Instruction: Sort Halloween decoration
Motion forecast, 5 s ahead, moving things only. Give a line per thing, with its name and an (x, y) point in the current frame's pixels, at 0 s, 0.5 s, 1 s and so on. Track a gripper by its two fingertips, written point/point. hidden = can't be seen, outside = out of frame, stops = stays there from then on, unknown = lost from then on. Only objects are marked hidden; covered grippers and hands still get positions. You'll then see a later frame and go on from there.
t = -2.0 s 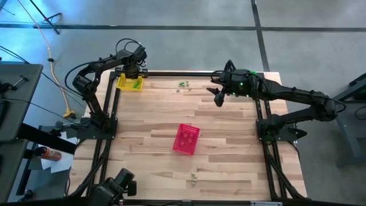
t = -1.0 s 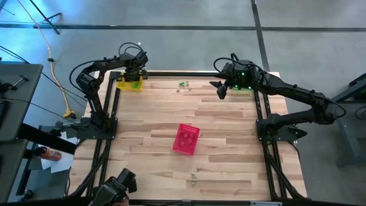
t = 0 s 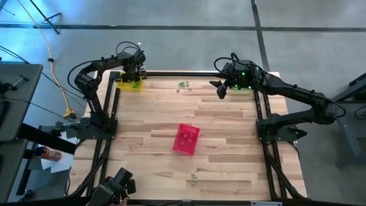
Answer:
robot's left gripper: (128, 83)/(133, 82) (139, 56)/(144, 55) (174, 67)/(174, 72) (180, 89)/(180, 93) (175, 99)/(174, 103) (170, 93)/(169, 97) (174, 79)/(176, 81) (179, 81)/(181, 84) (179, 83)/(180, 85) stops
robot's right gripper: (209, 82)/(213, 75) (208, 79)/(212, 72) (206, 75)/(210, 69) (201, 91)/(201, 83) (198, 95)/(199, 87) (195, 91)/(197, 83) (196, 88)/(198, 80) (196, 87)/(199, 80) (197, 83)/(200, 77) stops

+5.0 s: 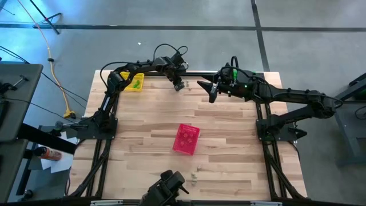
small green decoration: (182, 84) hidden (181, 72) (177, 87) (175, 92) (175, 86) hidden hidden hidden (131, 85) (131, 85)
robot's left gripper: (180, 85)/(180, 85) (182, 76)/(182, 76) (181, 73)/(181, 73) (175, 94)/(175, 95) (176, 98)/(176, 98) (166, 67)/(166, 67) (136, 69)/(136, 69) (132, 83)/(132, 83) (134, 82)/(134, 82) (130, 81)/(134, 83) (136, 66)/(141, 67)
robot's right gripper: (197, 81)/(201, 76) (197, 81)/(201, 76) (198, 78)/(201, 71) (196, 89)/(197, 81) (195, 102)/(195, 93) (195, 96)/(196, 87) (194, 93)/(195, 85) (188, 97)/(190, 89) stops

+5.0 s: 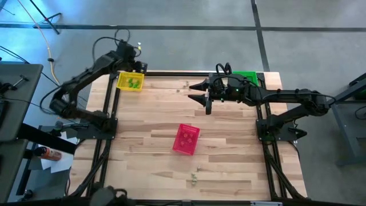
robot's left gripper: (136, 66)/(141, 67) (159, 70)/(160, 75) (171, 90)/(170, 97) (170, 86)/(170, 93) (168, 84)/(169, 91) (162, 81)/(162, 88) stops
robot's right gripper: (188, 96)/(189, 88) (188, 94)/(189, 86) (188, 100)/(188, 92) (188, 103)/(188, 95) (200, 143)/(197, 134) (206, 169)/(203, 160) (203, 172)/(198, 165) (203, 173)/(197, 166) (201, 172)/(195, 166) stops

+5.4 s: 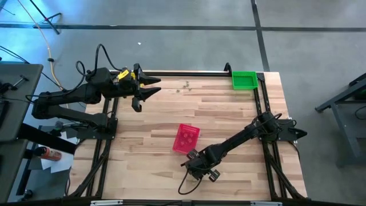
small pale decoration: hidden hidden hidden hidden hidden (198, 80) (188, 76) (186, 79) (199, 80) (212, 80) hidden
robot's left gripper: (161, 81)/(161, 88) (161, 81)/(161, 88) (161, 81)/(161, 88) (161, 80)/(162, 88) (161, 83)/(162, 90) (166, 84)/(166, 92) (170, 77)/(171, 85) (172, 71)/(174, 77) (174, 70)/(175, 76) (172, 68)/(174, 74) (168, 61)/(171, 66)
robot's right gripper: (199, 169)/(198, 168) (199, 169)/(199, 168) (199, 166)/(198, 165) (202, 158)/(201, 157) (203, 119)/(203, 117) (202, 83)/(202, 81) (186, 76)/(186, 74) (186, 77)/(186, 76) (200, 79)/(200, 77) (212, 80)/(213, 79) (228, 71)/(230, 71)

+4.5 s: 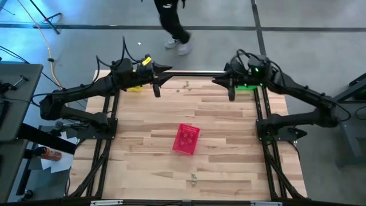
small pale decoration: (212, 80) hidden hidden hidden hidden (240, 78) hidden hidden hidden hidden hidden
robot's left gripper: (172, 68)/(174, 74) (168, 61)/(171, 66) (166, 55)/(169, 60) (165, 54)/(168, 59) (165, 54)/(168, 59) (165, 54)/(168, 59) (167, 61)/(169, 66) (169, 66)/(170, 72) (171, 56)/(174, 60) (175, 74)/(178, 77) (176, 86)/(179, 90)
robot's right gripper: (212, 80)/(213, 79) (228, 71)/(230, 71) (235, 74)/(236, 74) (238, 78)/(240, 78) (237, 77)/(240, 78) (235, 61)/(240, 62) (208, 61)/(210, 57) (200, 79)/(200, 72) stops

